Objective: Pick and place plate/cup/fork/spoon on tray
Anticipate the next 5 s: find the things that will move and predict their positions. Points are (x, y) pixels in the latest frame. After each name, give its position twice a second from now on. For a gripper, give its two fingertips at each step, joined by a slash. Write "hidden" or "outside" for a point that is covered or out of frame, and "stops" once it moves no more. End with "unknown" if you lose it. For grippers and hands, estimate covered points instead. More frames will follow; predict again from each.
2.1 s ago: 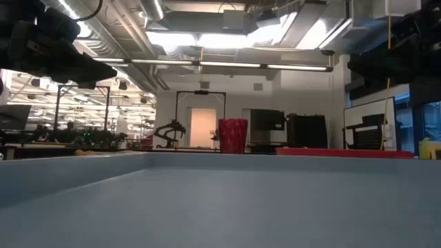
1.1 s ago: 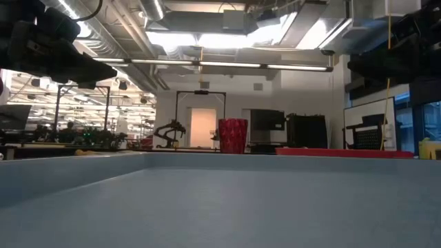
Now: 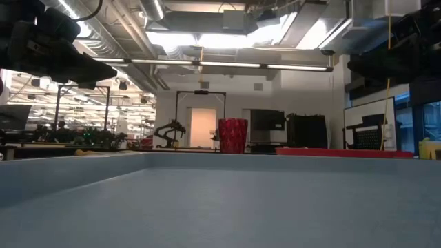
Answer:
robot's left gripper: (114, 71)/(110, 69) (114, 71)/(110, 69) (114, 71)/(110, 69) (114, 71)/(110, 69) (114, 71)/(110, 69) (114, 72)/(110, 69) (114, 71)/(110, 69) (114, 71)/(110, 69) (115, 62)/(111, 60) (116, 57)/(112, 52) (112, 10)/(107, 4)
robot's right gripper: (350, 66)/(342, 70) (350, 67)/(342, 70) (350, 67)/(342, 70) (350, 67)/(342, 70) (350, 67)/(342, 70) (350, 65)/(342, 69) (350, 67)/(342, 70) (350, 65)/(343, 71) (350, 63)/(342, 70) (350, 64)/(342, 71) outside

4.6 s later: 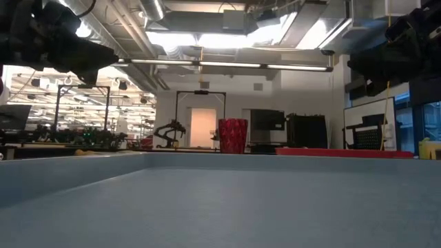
red plastic plate: (336, 154) (336, 154) (336, 154) (336, 154) (336, 154) (336, 154) (336, 154) (337, 154) (337, 151) (323, 135) (316, 110)
robot's left gripper: (116, 54)/(112, 49) (120, 20)/(115, 15) (162, 41)/(159, 38) (172, 53)/(169, 49) (175, 60)/(173, 57) (173, 68)/(171, 66) stops
robot's right gripper: (350, 57)/(343, 65) outside/(355, 4) (347, 14)/(338, 23) outside/(353, 10) (323, 85)/(321, 89) (335, 135)/(332, 134) (338, 154)/(334, 151) (339, 167)/(337, 164) (329, 163)/(329, 163) (313, 130)/(313, 130) (344, 75)/(344, 75)

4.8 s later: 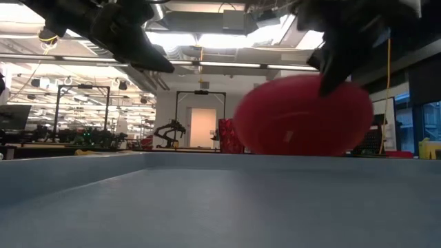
red plastic plate: (303, 116) (336, 100) (369, 84) (370, 74) (383, 152) (386, 171) stops
robot's right gripper: (318, 96)/(318, 96) (356, 11)/(356, 11) outside outside outside outside (325, 9)/(320, 11) (293, 27)/(296, 27) (244, 60)/(246, 61) (218, 91)/(220, 92) (227, 94)/(229, 95)

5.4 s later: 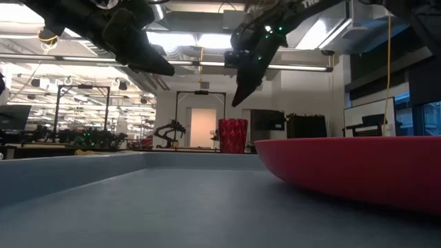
red faceted cup: (233, 137) (233, 137) (233, 137) (233, 137) (240, 132) (250, 126) (298, 123) (355, 122) (413, 120) (415, 117) (418, 116)
robot's right gripper: (229, 105)/(229, 106) (229, 113)/(229, 113) (230, 114)/(230, 115) (231, 116)/(230, 117) (232, 128)/(232, 128) (246, 123)/(246, 123) (313, 59)/(313, 59) (383, 72)/(383, 72) (418, 105)/(418, 105) (430, 95)/(430, 95) (430, 96)/(430, 96)

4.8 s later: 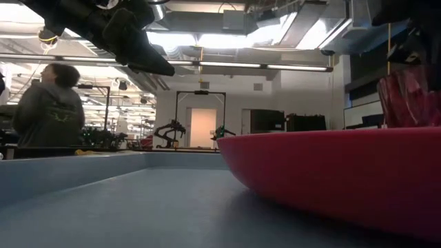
red faceted cup: (417, 116) (420, 116) (419, 116) (418, 116) (417, 116) (420, 116) (420, 117) (421, 118) (423, 119) (425, 121) (425, 122)
robot's right gripper: (430, 96)/(430, 96) (431, 95)/(428, 97) (430, 95)/(427, 96) (430, 95)/(427, 96) (431, 95)/(428, 97) (432, 93)/(426, 95) outside/(434, 99) outside/(434, 99) outside outside (348, 37)/(346, 39)

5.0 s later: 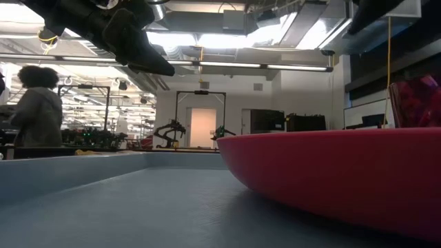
red faceted cup: (425, 122) (425, 122) (425, 122) (425, 122) (425, 122) (425, 122) (423, 122) (418, 123) (413, 125) stops
robot's right gripper: (348, 37)/(346, 39) (340, 47)/(337, 48) (339, 48)/(336, 50) (377, 49)/(375, 51) outside/(440, 27) outside outside outside outside (433, 66)/(429, 67) (394, 38)/(391, 39)

